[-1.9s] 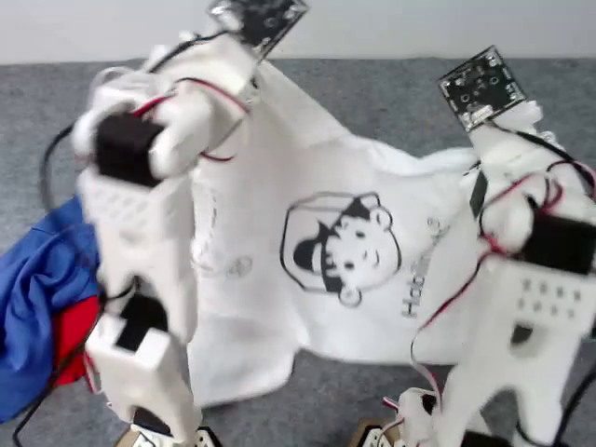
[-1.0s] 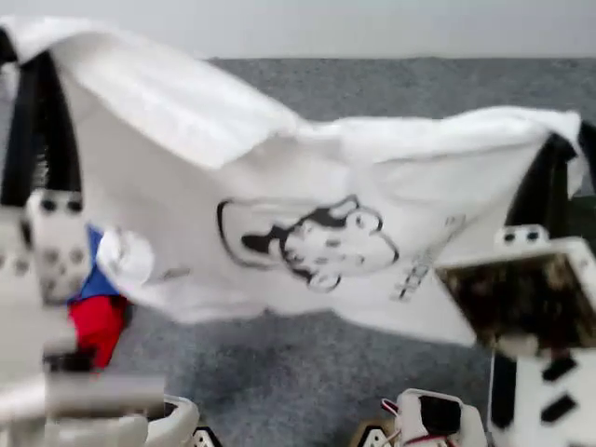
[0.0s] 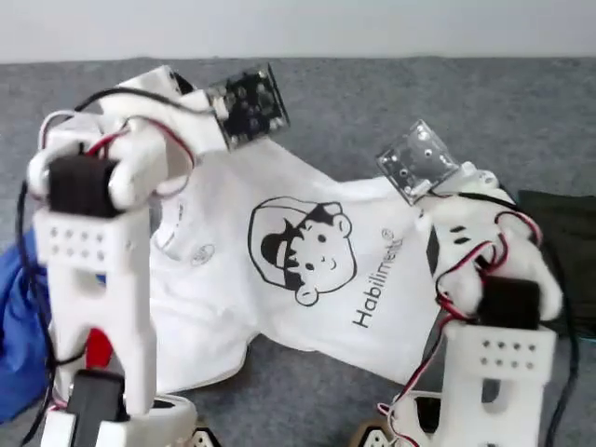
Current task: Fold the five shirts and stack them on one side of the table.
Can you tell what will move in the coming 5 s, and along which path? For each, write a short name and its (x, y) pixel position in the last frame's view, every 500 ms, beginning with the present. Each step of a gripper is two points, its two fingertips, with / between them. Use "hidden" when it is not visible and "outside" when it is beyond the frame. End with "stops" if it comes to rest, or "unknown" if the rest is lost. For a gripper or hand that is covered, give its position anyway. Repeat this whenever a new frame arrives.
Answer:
white printed T-shirt: (275, 251) (279, 244) (289, 214) (289, 213) (290, 226) (292, 241) (295, 248) stops
left gripper: (171, 82)/(183, 88) (183, 80)/(191, 84) (188, 80)/(197, 82) (184, 97)/(193, 99) (187, 155)/(194, 156) (192, 225)/(198, 227) (198, 283)/(204, 285) (204, 318)/(209, 324) (202, 310)/(203, 321) (183, 257)/(194, 268) (194, 231)/(212, 223)
right gripper: (475, 191)/(489, 188) (453, 147)/(465, 142) (441, 82)/(452, 78) (435, 97)/(444, 94) (427, 140)/(435, 140) (425, 197)/(433, 196) (434, 223)/(441, 222) (441, 231)/(448, 229) (441, 229)/(450, 231) (434, 208)/(448, 218) (408, 186)/(426, 193)

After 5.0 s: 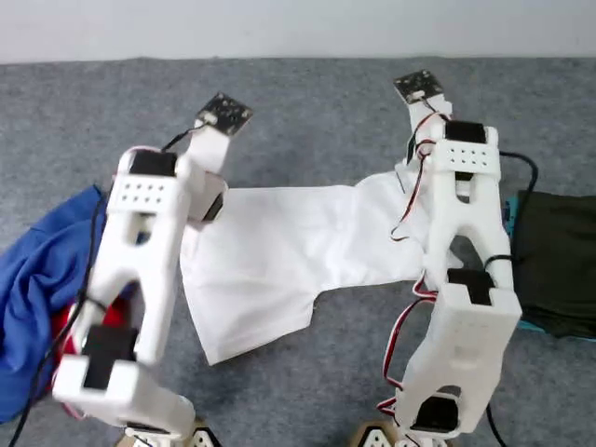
left gripper: (194, 231)/(212, 223) (194, 235)/(207, 232) (193, 233)/(203, 232) (191, 226)/(200, 225) (188, 220)/(197, 218) (191, 201)/(204, 197) (200, 213)/(215, 210) (197, 252)/(208, 255) (189, 291)/(194, 304) (156, 310)/(159, 324) (83, 298)/(95, 302)
right gripper: (408, 186)/(426, 193) (416, 194)/(432, 199) (416, 195)/(431, 199) (410, 192)/(425, 197) (404, 188)/(419, 194) (423, 181)/(438, 188) (421, 183)/(434, 191) (418, 204)/(428, 216) (424, 232)/(431, 251) (408, 246)/(415, 266) (357, 237)/(370, 252)

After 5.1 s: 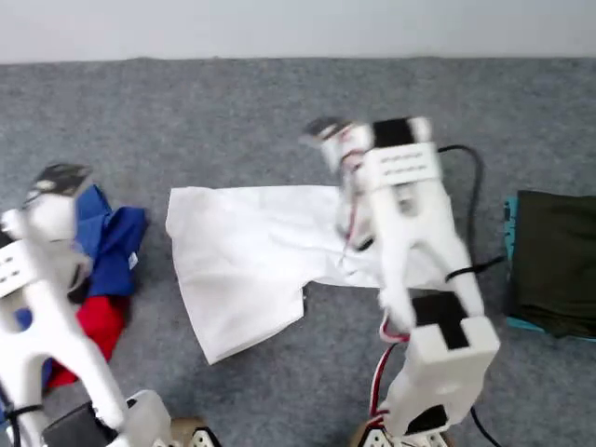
left gripper: (69, 296)/(82, 298) (36, 312)/(50, 318) (22, 318)/(37, 326) stops
right gripper: (347, 235)/(361, 250) (285, 300)/(301, 312) (247, 338)/(263, 348) (235, 341)/(248, 352) (233, 328)/(250, 343) (281, 276)/(298, 287) (343, 261)/(356, 274) (395, 248)/(404, 261) (402, 238)/(410, 251) (413, 238)/(419, 251) (427, 251)/(432, 268)

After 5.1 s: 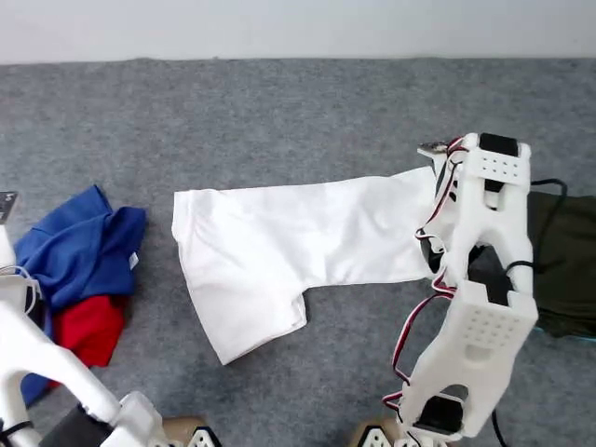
left gripper: (22, 318)/(37, 326) (22, 318)/(37, 326) (23, 318)/(38, 325) (29, 315)/(44, 322) (33, 313)/(47, 321) (22, 324)/(36, 331) (12, 335)/(25, 342) (6, 342)/(19, 349) stops
right gripper: (429, 253)/(435, 271) (442, 242)/(447, 259) (454, 232)/(459, 247) (455, 220)/(463, 235) (427, 207)/(439, 220) (394, 209)/(407, 222) (362, 211)/(375, 224) (306, 259)/(319, 271) (251, 341)/(268, 350) (244, 354)/(259, 361) (241, 350)/(249, 355)

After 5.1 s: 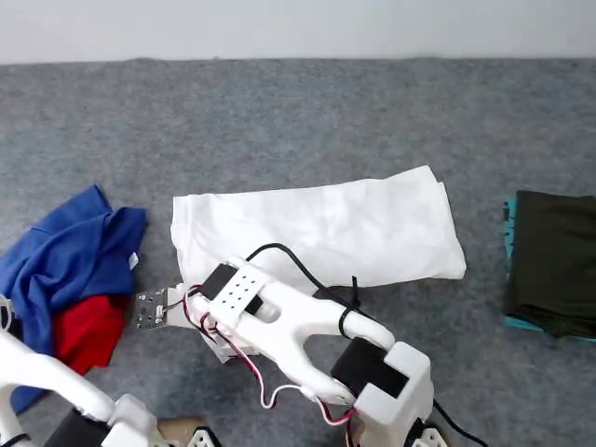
white printed T-shirt: (300, 251) (309, 240) (316, 235) stops
right gripper: (240, 349)/(247, 354) (223, 299)/(230, 304) (250, 264)/(256, 267) (243, 252)/(253, 258) (237, 239)/(251, 248) (251, 250)/(264, 263) (267, 231)/(281, 242) (258, 209)/(273, 218) (256, 197)/(272, 205) (386, 194)/(397, 207) (404, 213)/(412, 222)

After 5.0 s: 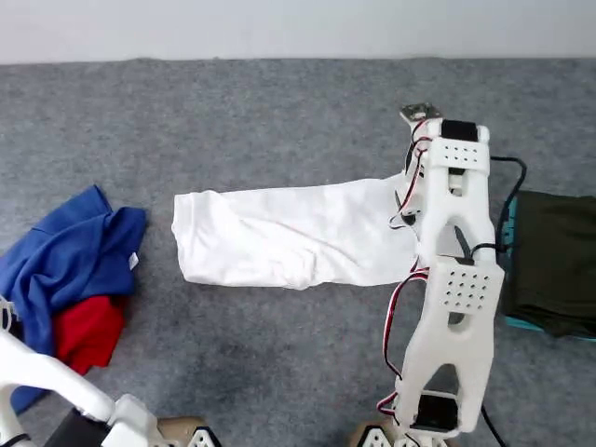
white printed T-shirt: (319, 233) (306, 234) (293, 234) (273, 235) (249, 236) (246, 237) (246, 237) (246, 237) (246, 237) (245, 242) (244, 244)
right gripper: (404, 213)/(412, 222) (371, 206)/(378, 213) (337, 199)/(345, 204) (289, 206)/(296, 210) (230, 221)/(236, 226) (191, 234)/(202, 241) (281, 201)/(295, 210) (237, 245)/(252, 255) (233, 208)/(248, 217) (205, 245)/(217, 252) (188, 267)/(199, 274)

